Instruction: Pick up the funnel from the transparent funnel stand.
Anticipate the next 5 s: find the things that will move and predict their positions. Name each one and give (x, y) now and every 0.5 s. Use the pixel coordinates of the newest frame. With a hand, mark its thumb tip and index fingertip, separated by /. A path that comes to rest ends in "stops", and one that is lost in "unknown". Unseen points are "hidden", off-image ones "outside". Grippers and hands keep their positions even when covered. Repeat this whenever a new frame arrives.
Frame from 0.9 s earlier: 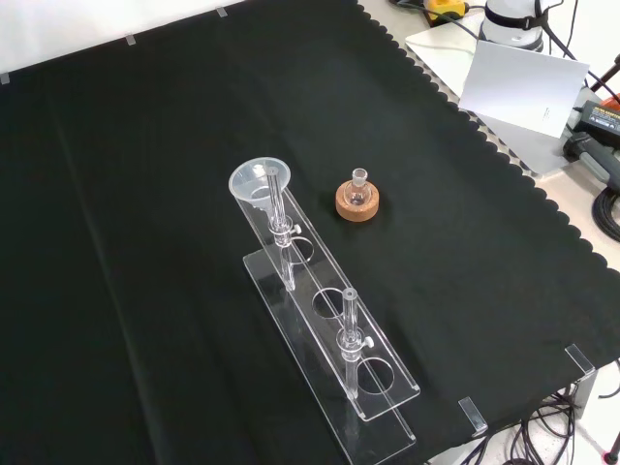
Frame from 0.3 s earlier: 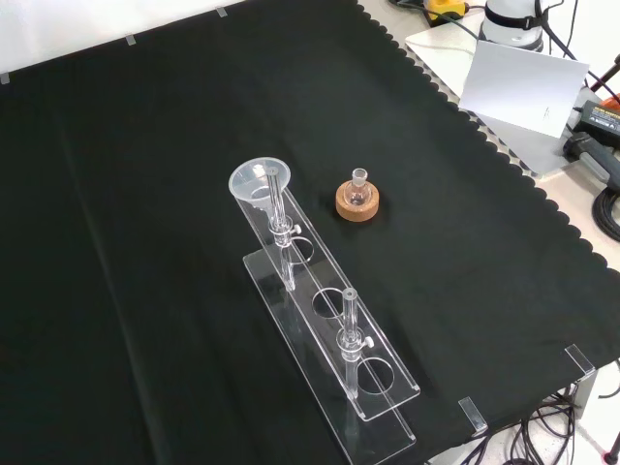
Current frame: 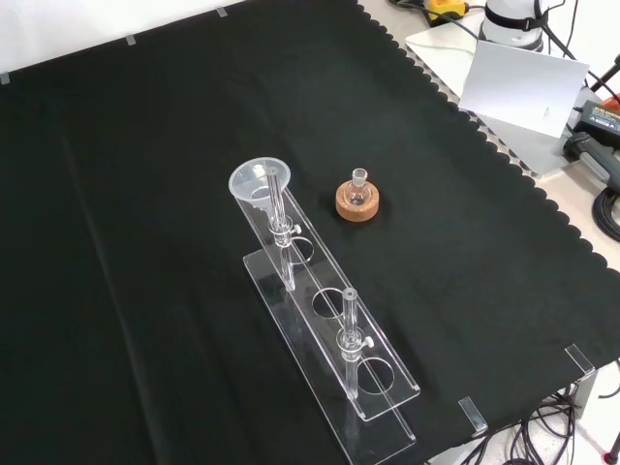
white five-fingered robot hand: outside outside outside (325, 60)/(209, 38) (327, 89)/(212, 71) (329, 121)/(216, 109) (332, 152)/(221, 147) (332, 179)/(223, 179) (323, 189)/(217, 192) (313, 195)/(210, 201) (312, 198)/(210, 204)

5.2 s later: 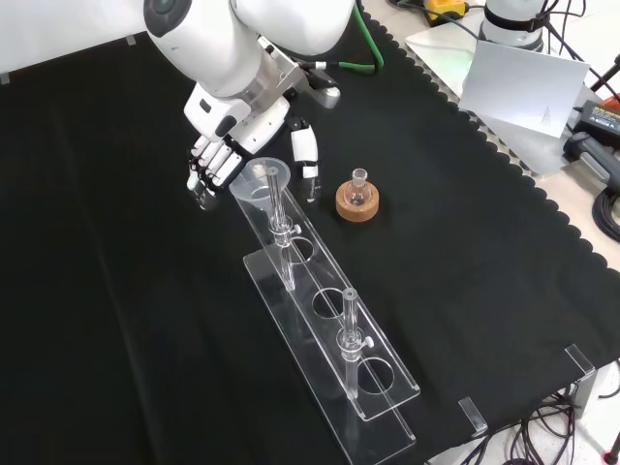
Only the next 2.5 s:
translucent plastic funnel: (261, 185) (260, 185) (260, 184) (262, 181) (263, 177) (261, 160)
white five-fingered robot hand: (311, 200)/(210, 205) (305, 199)/(213, 203) (301, 197)/(220, 201) (299, 191)/(225, 194) (299, 187)/(225, 190) (299, 172)/(221, 173)

